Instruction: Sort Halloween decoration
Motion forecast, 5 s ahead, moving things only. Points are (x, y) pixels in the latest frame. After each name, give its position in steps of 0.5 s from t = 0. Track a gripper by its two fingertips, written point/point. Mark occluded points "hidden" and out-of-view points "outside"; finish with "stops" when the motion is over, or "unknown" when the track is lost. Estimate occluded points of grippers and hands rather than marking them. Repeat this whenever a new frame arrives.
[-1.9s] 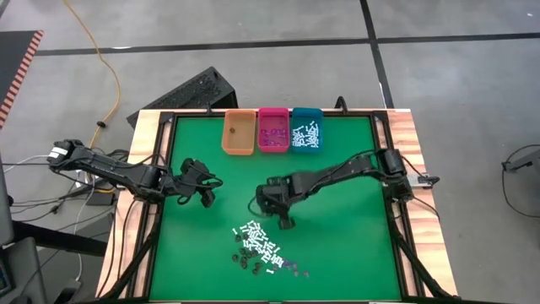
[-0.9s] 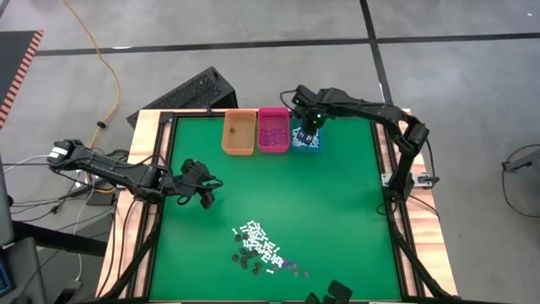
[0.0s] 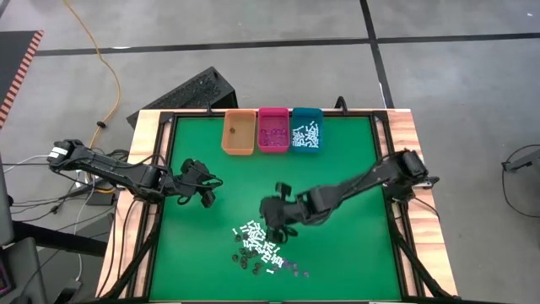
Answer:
small white bone: (277, 250) hidden hidden hidden hidden hidden hidden hidden (307, 135) stops
robot's right gripper: (261, 217)/(263, 208) (272, 252)/(272, 244) (280, 256)/(277, 248) (278, 252)/(277, 248) (281, 247)/(281, 247) (294, 195)/(294, 195) (311, 128)/(312, 125) (293, 152)/(295, 144) (272, 224)/(272, 216) (270, 244)/(270, 237) (271, 243)/(271, 237)

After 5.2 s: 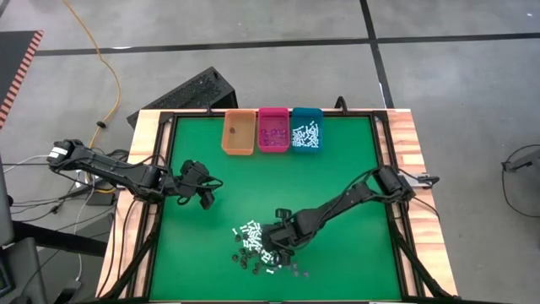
robot's right gripper: (274, 244)/(274, 237) (275, 242)/(276, 235) (272, 249)/(273, 242) (275, 247)/(277, 241) (304, 225)/(306, 219) (333, 194)/(336, 189) (331, 173)/(333, 168) (331, 163)/(333, 158) (327, 155)/(328, 153) (339, 127)/(339, 127) (344, 124)/(344, 124)

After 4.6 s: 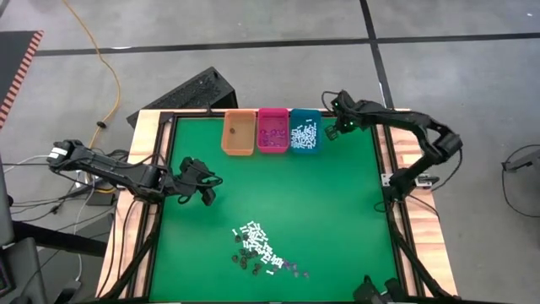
robot's left gripper: (216, 174)/(220, 180) (215, 171)/(220, 176) (214, 166)/(219, 171) (213, 162)/(218, 167) stops
robot's right gripper: (341, 127)/(341, 127) (345, 122)/(345, 122) (347, 112)/(347, 112) (342, 120)/(342, 120) (336, 115)/(336, 115) (346, 122)/(346, 122) (343, 121)/(343, 121) (338, 131)/(345, 125) (338, 139)/(342, 133) (341, 142)/(342, 139) (339, 140)/(339, 140)

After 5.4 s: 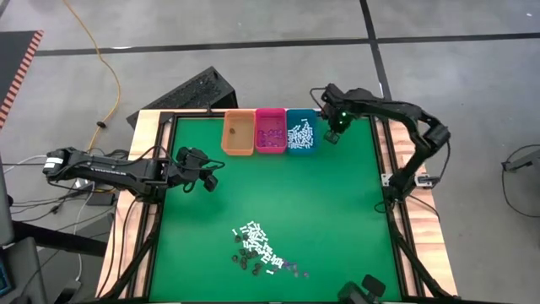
small purple decoration: (294, 266) (294, 266) (294, 266) (294, 266) hidden hidden hidden hidden hidden hidden (262, 164)
robot's right gripper: (334, 132)/(334, 132) (303, 134)/(304, 133) (300, 137)/(303, 131) (292, 215)/(293, 207) (287, 264)/(287, 254) (294, 268)/(294, 258) (296, 267)/(296, 258) (295, 261)/(295, 260) (294, 238)/(294, 238) (275, 157)/(275, 156) (269, 151)/(269, 149)

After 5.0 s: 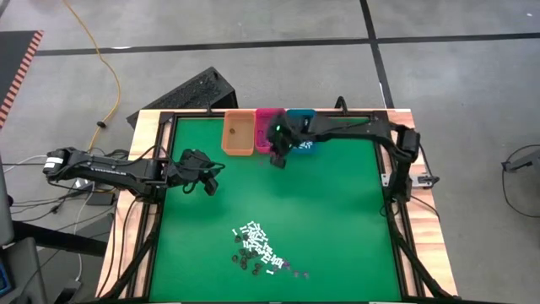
small purple decoration: (262, 164) hidden hidden hidden hidden hidden hidden (270, 135) stops
robot's left gripper: (216, 165)/(220, 170) (216, 165)/(220, 170) (215, 164)/(220, 170) (215, 164)/(220, 169) (215, 165)/(220, 170) (215, 166)/(220, 171) (216, 166)/(220, 171) (219, 168)/(223, 173) (225, 169)/(228, 174) (231, 170)/(233, 175) (232, 170)/(234, 176)
robot's right gripper: (269, 151)/(269, 149) (258, 164)/(260, 160) (259, 164)/(264, 157) (260, 166)/(260, 165) (252, 175)/(252, 175) (265, 133)/(266, 133) (267, 132)/(271, 127) (285, 166)/(285, 158) (330, 178)/(330, 171) (313, 185)/(314, 178) (297, 196)/(298, 189)

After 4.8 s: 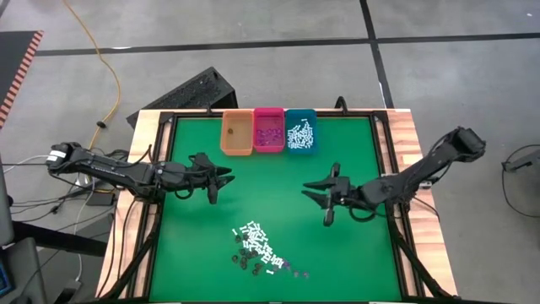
robot's left gripper: (232, 170)/(234, 176) (231, 167)/(234, 173) (232, 164)/(234, 171) (225, 157)/(228, 163) (216, 150)/(219, 157) (218, 154)/(221, 161) stops
robot's right gripper: (302, 192)/(303, 185) (294, 197)/(295, 191) (304, 186)/(305, 179) (326, 183)/(326, 175) (322, 186)/(323, 179) (303, 220)/(304, 211) (306, 275)/(304, 263) (310, 281)/(307, 269) (306, 275)/(303, 264) (304, 272)/(303, 266) (300, 262)/(300, 262)

